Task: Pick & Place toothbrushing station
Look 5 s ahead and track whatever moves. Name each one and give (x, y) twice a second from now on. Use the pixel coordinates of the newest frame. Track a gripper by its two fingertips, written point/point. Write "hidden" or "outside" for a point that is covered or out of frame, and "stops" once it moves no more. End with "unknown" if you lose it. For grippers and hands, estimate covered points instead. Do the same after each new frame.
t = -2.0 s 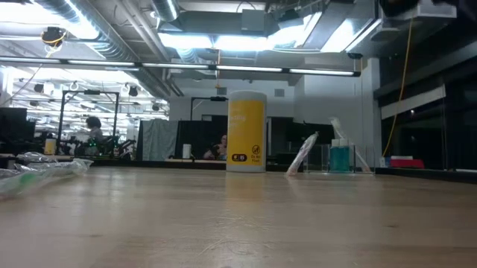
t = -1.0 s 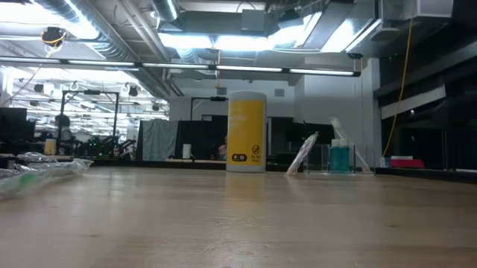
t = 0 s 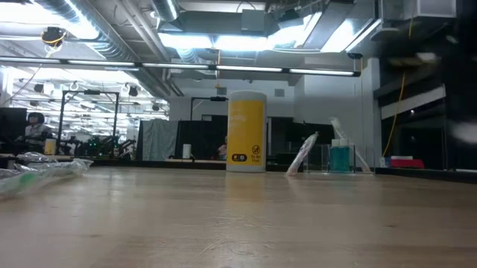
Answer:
wrapped orange toothbrush: (470, 132) (334, 59) (253, 15) hidden (314, 18) (347, 42) (354, 78) (354, 97) (351, 121) (355, 136) (354, 137)
robot's right gripper: (471, 128)/(470, 128) (310, 55)/(310, 55) (275, 47)/(275, 47) outside outside (331, 24)/(331, 24) (344, 63)/(344, 63) (341, 78)/(341, 78) (335, 98)/(335, 98) (345, 102)/(343, 105) (349, 91)/(342, 102)

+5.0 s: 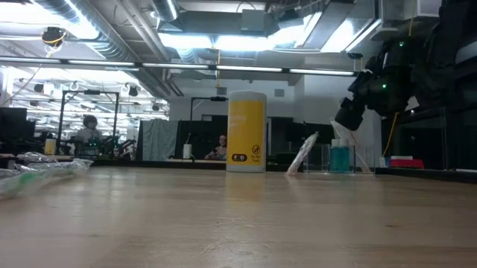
robot's right gripper: (349, 91)/(342, 102) (358, 84)/(350, 96) (308, 1)/(305, 19) (314, 69)/(319, 71) (316, 108)/(318, 109) (320, 115)/(324, 115) (310, 112)/(322, 116) (306, 126)/(318, 129) (308, 129)/(321, 132) (310, 129)/(322, 132) (306, 133)/(318, 137)

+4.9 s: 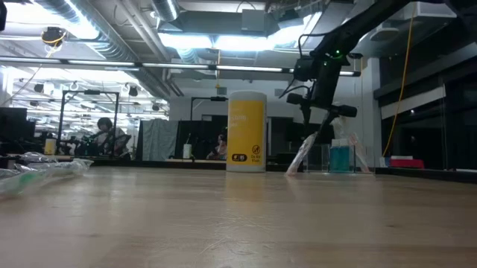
wrapped orange toothbrush: (302, 154) (301, 154) (299, 154) (299, 155) (299, 155) (299, 155) (299, 155) (299, 155) (308, 143) (326, 120) (341, 109)
robot's right gripper: (306, 133)/(319, 137) (306, 133)/(318, 136) (307, 134)/(315, 136) (310, 135)/(319, 137) (307, 134)/(319, 137) (308, 138)/(320, 141) (304, 137)/(317, 140) (308, 138)/(313, 139) (307, 130)/(307, 130) (311, 57)/(311, 57) (345, 36)/(345, 36)

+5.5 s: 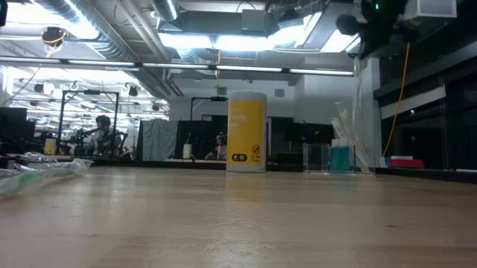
wrapped orange toothbrush: (356, 98) (356, 122) (359, 139) stops
robot's left gripper: outside outside outside outside outside outside outside outside (65, 46)/(43, 38) (61, 139)/(29, 136) (58, 151)/(23, 147)
robot's right gripper: (359, 58)/(359, 58) (357, 84)/(357, 84) (358, 106)/(359, 106) (350, 83)/(360, 89) (348, 26)/(350, 40) outside outside outside outside stops

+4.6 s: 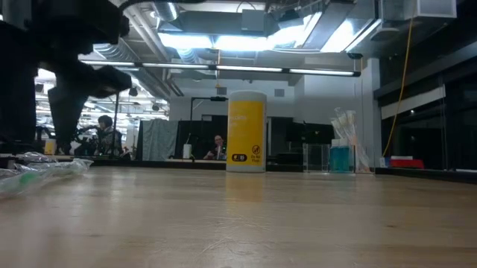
wrapped green toothbrush: (16, 181) (16, 181) (20, 182) (25, 183) (30, 184) (30, 184) (36, 186) (102, 171) (218, 101) (257, 23) (273, 4)
robot's left gripper: (61, 144)/(29, 141) (62, 150)/(28, 145) (22, 170)/outside (83, 163)/(89, 150) (79, 167)/(87, 156) (69, 176)/(75, 168) (71, 195)/(76, 190) (186, 130)/(186, 130) (248, 28)/(248, 28) outside outside

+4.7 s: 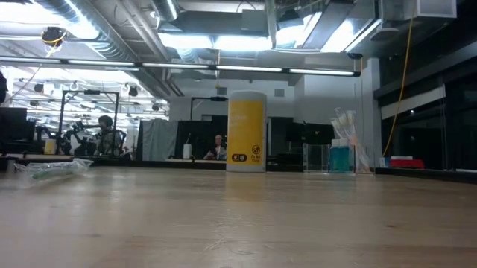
wrapped green toothbrush: (270, 4) (276, 3) hidden hidden hidden (282, 3) (282, 3) hidden hidden (309, 52) (310, 98)
robot's right gripper: outside outside outside outside outside outside outside outside outside (300, 41)/(300, 42) (304, 92)/(304, 92)

